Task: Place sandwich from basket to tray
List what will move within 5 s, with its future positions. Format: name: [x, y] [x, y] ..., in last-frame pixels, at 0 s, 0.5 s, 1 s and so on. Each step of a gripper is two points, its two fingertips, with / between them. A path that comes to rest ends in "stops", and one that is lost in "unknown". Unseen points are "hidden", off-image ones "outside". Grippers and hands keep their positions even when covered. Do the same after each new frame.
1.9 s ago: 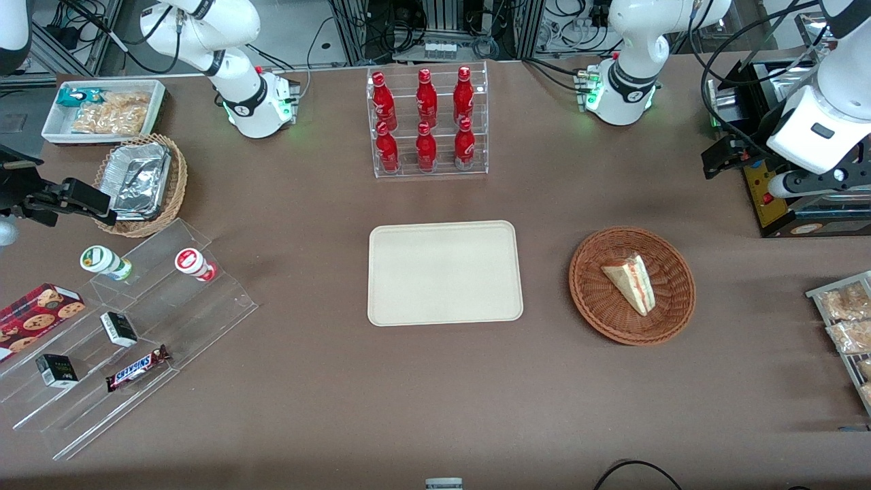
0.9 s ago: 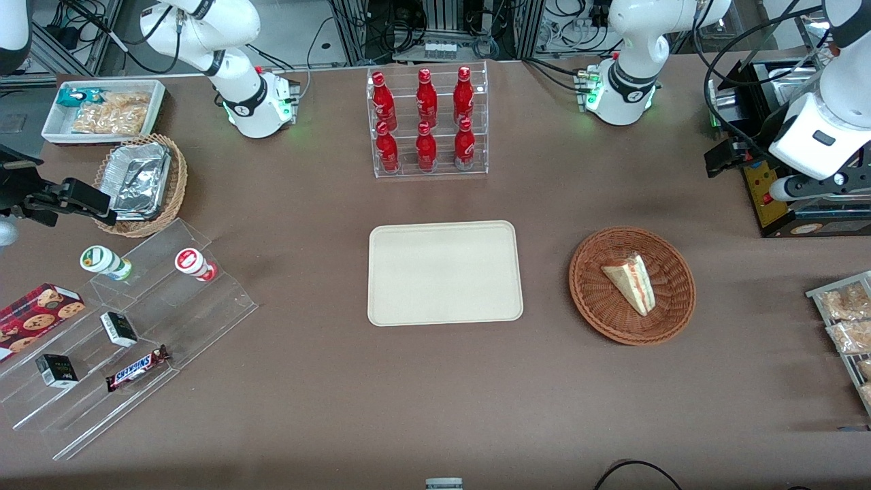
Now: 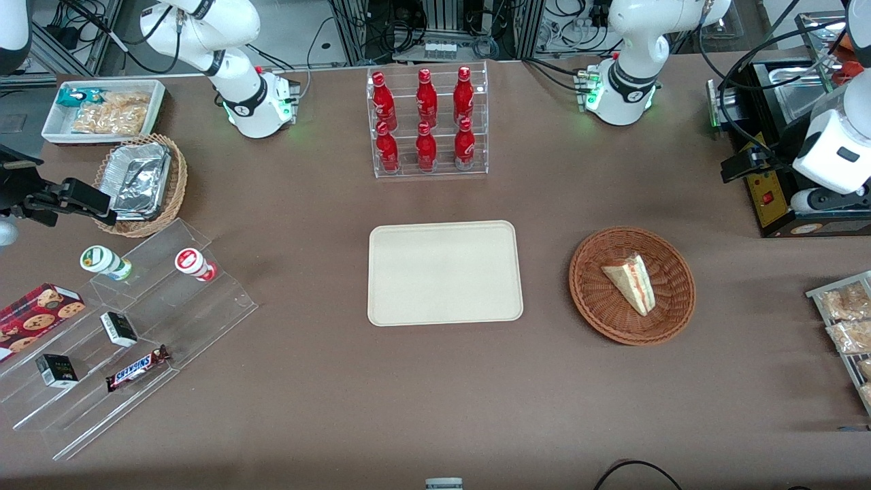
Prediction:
wrapped triangular sandwich: [630, 283] [630, 283] [630, 283] [630, 283] [630, 283] [631, 285] [631, 287] [631, 289] [631, 291] [631, 293] [611, 292]
gripper: [726, 177]/[780, 166] [711, 195]/[761, 184] [681, 227]/[722, 209] [663, 241]/[698, 217] [648, 262]/[677, 237] [637, 271]/[664, 245] [617, 279]/[642, 254] [615, 284]/[639, 260] [619, 280]/[629, 269] [624, 282]/[629, 277] [620, 276]/[626, 272]

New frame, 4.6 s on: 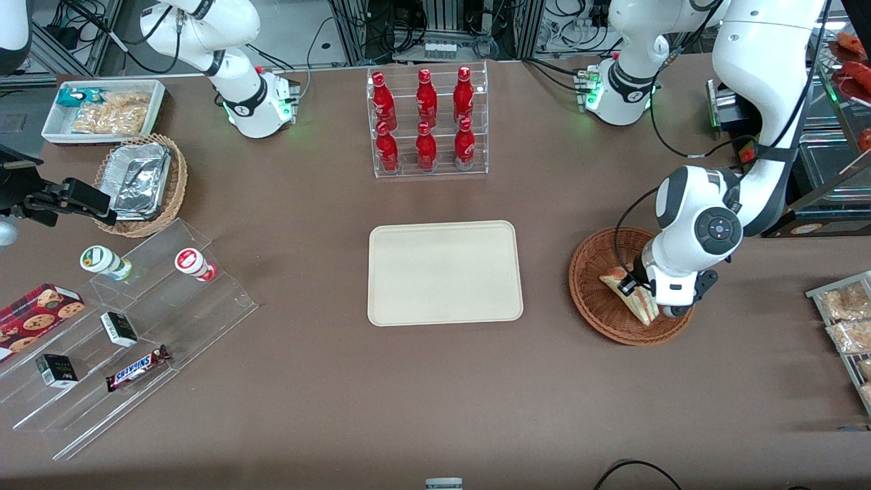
wrapped triangular sandwich: [631, 294] [606, 292] [559, 287] [519, 280] [494, 276] [470, 278] [451, 280] stops
gripper: [626, 283]/[631, 279] [608, 276]/[614, 272] [554, 267]/[561, 265] [515, 254]/[521, 253] [491, 251]/[497, 251] [464, 257]/[470, 257] [449, 261]/[455, 260] [445, 260]/[454, 259] [435, 265]/[464, 261] [439, 281]/[477, 274] [476, 291]/[516, 278]

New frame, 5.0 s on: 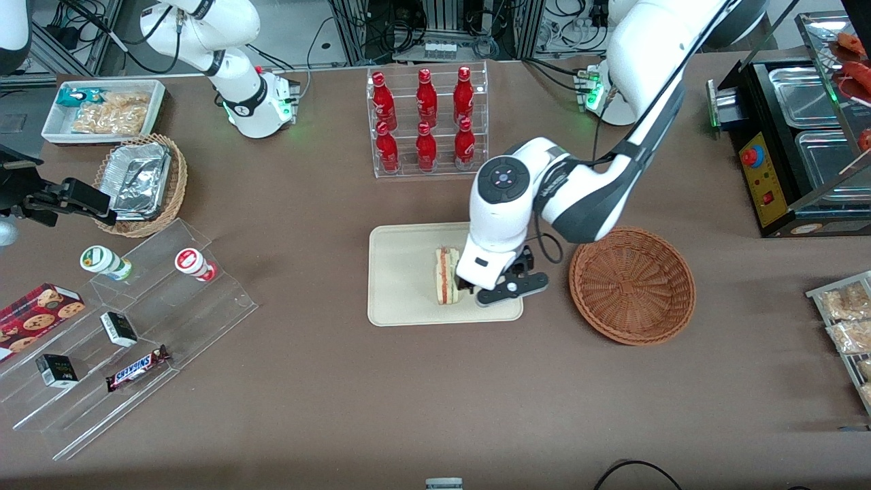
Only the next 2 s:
gripper: [473, 290]/[513, 278] [545, 277]/[589, 262] [657, 238]/[708, 225] [729, 196]/[785, 183] [731, 187]/[786, 174]

